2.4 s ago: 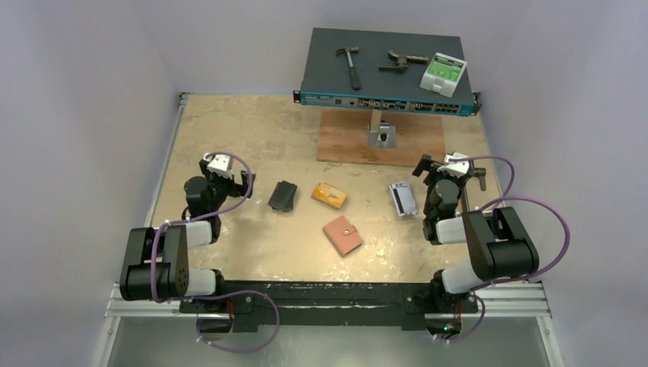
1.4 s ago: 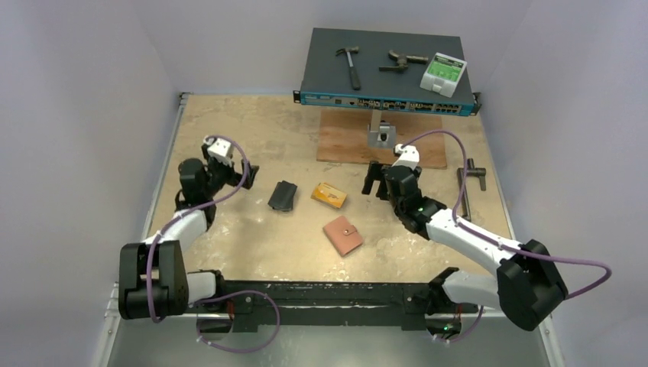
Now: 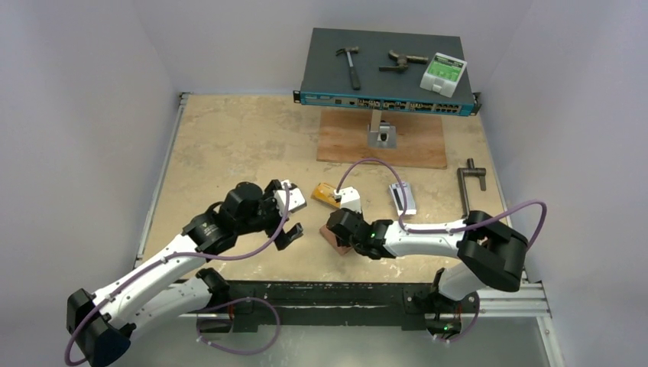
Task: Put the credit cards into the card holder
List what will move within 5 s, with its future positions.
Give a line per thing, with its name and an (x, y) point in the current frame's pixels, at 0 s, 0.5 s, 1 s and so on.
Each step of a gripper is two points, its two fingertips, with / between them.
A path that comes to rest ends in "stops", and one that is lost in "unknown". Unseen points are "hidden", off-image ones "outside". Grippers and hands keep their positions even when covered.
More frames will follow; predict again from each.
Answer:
brown leather card holder: (339, 235) (339, 235) (339, 234) (334, 234) (334, 232) (339, 223) (328, 210) (321, 203) (314, 197) (312, 190) (315, 186)
robot's left gripper: (288, 204)/(302, 233) (292, 205)/(308, 232) (297, 202)/(314, 226) (299, 199)/(312, 227) (298, 201)/(313, 226) (305, 206)/(318, 226) (305, 198)/(313, 218) (312, 200)/(312, 216) (310, 206)/(310, 208) (305, 179)/(307, 181) (311, 182)/(312, 184)
robot's right gripper: (339, 232)/(350, 229) (337, 229)/(341, 228) (349, 223)/(371, 221) (348, 234)/(353, 234) (346, 228)/(348, 228) (345, 219)/(347, 218) (337, 209)/(338, 208) (331, 203)/(332, 202) (331, 198)/(332, 196) (328, 188)/(342, 179) (315, 181)/(326, 174)

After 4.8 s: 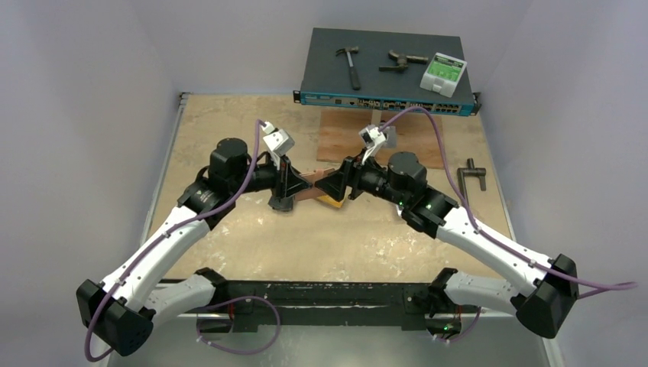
brown leather card holder: (315, 186) (315, 185) (314, 184) (314, 183) (314, 179) (309, 181) (311, 207) (312, 218) (312, 220) (310, 225) (309, 224)
robot's left gripper: (311, 182)/(312, 184) (312, 181)/(313, 182) (311, 181)/(312, 183) (312, 181)/(312, 183) (312, 179)/(313, 182) (310, 180)/(311, 183) (306, 214)/(306, 217) (308, 213)/(308, 215) (310, 215)/(310, 217) (310, 220)/(310, 222) (308, 223)/(307, 224)
robot's right gripper: (316, 182)/(328, 175) (313, 180)/(318, 175) (314, 176)/(315, 175) (318, 178)/(318, 178) (320, 180)/(321, 180) (323, 176)/(324, 176) (334, 167)/(351, 155) (313, 227)/(331, 204) (322, 226)/(342, 196) (313, 226)/(326, 197) (313, 216)/(314, 214)

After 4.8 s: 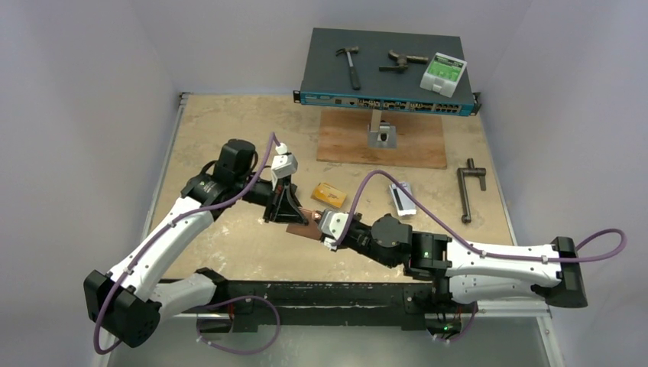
brown leather card holder: (309, 225) (309, 223) (317, 225) (320, 238) (323, 241) hidden hidden (322, 241) hidden (350, 246) (354, 245)
robot's left gripper: (309, 221)/(309, 222) (310, 217)/(306, 241) (292, 192)/(298, 225) (278, 209)/(281, 245) (290, 210)/(285, 244) (289, 208)/(285, 241) (284, 211)/(280, 245) (282, 215)/(279, 249) (283, 217)/(279, 251) (293, 216)/(285, 246) (309, 221)/(298, 248)
robot's right gripper: (314, 215)/(316, 211) (312, 220)/(313, 217) (324, 221)/(325, 219) (325, 229)/(326, 228) (316, 226)/(318, 225) (328, 226)/(330, 225) (316, 236)/(318, 235) (312, 243)/(317, 240) (328, 226)/(330, 225) (358, 233)/(360, 233) (360, 240)/(362, 240)

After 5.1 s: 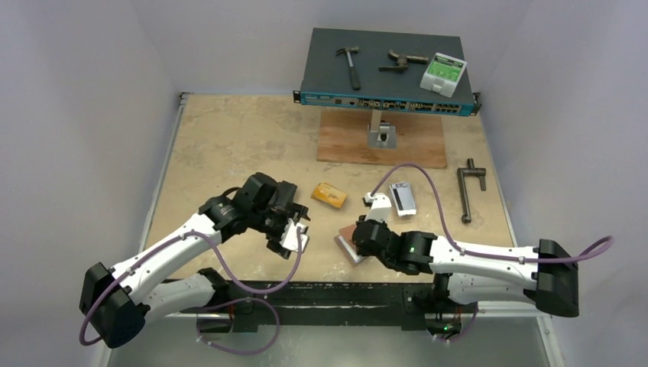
brown leather card holder: (354, 244) (317, 234) (316, 240) (315, 243) (315, 244) (316, 242) (317, 241) (316, 242) (320, 246) (320, 259) (320, 261)
robot's left gripper: (310, 221)/(299, 247) (301, 235)/(290, 257) (301, 244)/(288, 262) (306, 242)/(295, 257) (314, 230)/(305, 244) (315, 227)/(304, 242) (314, 220)/(303, 235) (311, 223)/(298, 238) (320, 230)/(309, 243) (326, 235)/(321, 241) (318, 251)/(316, 253)
robot's right gripper: (355, 237)/(356, 237) (324, 212)/(326, 211) (310, 221)/(311, 221) (321, 226)/(322, 226) (325, 223)/(326, 223) (328, 223)/(329, 223) (331, 222)/(332, 222) (332, 225)/(333, 225) (335, 230)/(337, 230) (331, 242)/(332, 242) (331, 239)/(339, 238)

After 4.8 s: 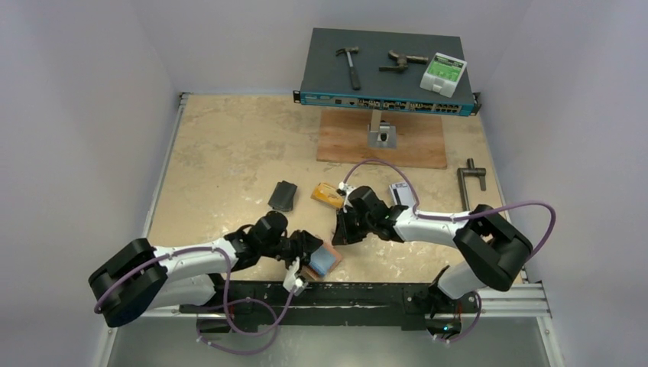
robot's left gripper: (323, 243)/(320, 246) (314, 256)/(313, 257) (312, 260)/(310, 262) (315, 254)/(312, 256) (316, 223)/(307, 234) (293, 189)/(296, 210) (250, 167)/(267, 182) (264, 183)/(279, 193) (268, 186)/(281, 194) (263, 177)/(275, 187) (267, 176)/(278, 187)
robot's right gripper: (332, 242)/(334, 241) (337, 234)/(345, 232) (327, 242)/(329, 242) (320, 250)/(321, 250) (330, 250)/(332, 250) (320, 216)/(324, 214) (296, 201)/(309, 198) (293, 202)/(305, 199) (290, 200)/(302, 199) (291, 190)/(303, 190) (288, 190)/(300, 191)

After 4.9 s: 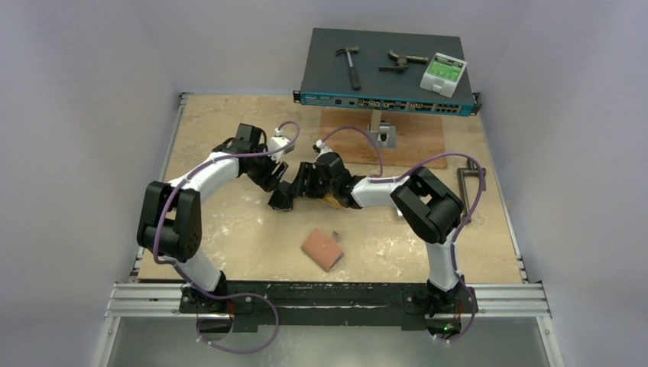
black credit card: (282, 196) (282, 196) (282, 196) (282, 196) (282, 196) (284, 196) (285, 196) (286, 197) (287, 197) (288, 198) (287, 212)
robot's left gripper: (266, 176)/(277, 187) (268, 177)/(278, 188) (271, 175)/(280, 186) (278, 180)/(286, 191) (278, 186)/(287, 198) (272, 184)/(281, 196) (269, 185)/(278, 196) (268, 188)/(276, 198) (268, 190)/(274, 198) (268, 190)/(273, 197) (274, 187)/(282, 196)
robot's right gripper: (289, 190)/(300, 191) (287, 192)/(298, 193) (286, 193)/(296, 195) (287, 193)/(296, 195) (289, 188)/(290, 189) (294, 189)/(298, 190) (297, 193)/(305, 194) (297, 192)/(304, 193) (298, 188)/(300, 189) (303, 190)/(304, 190) (294, 188)/(295, 188)

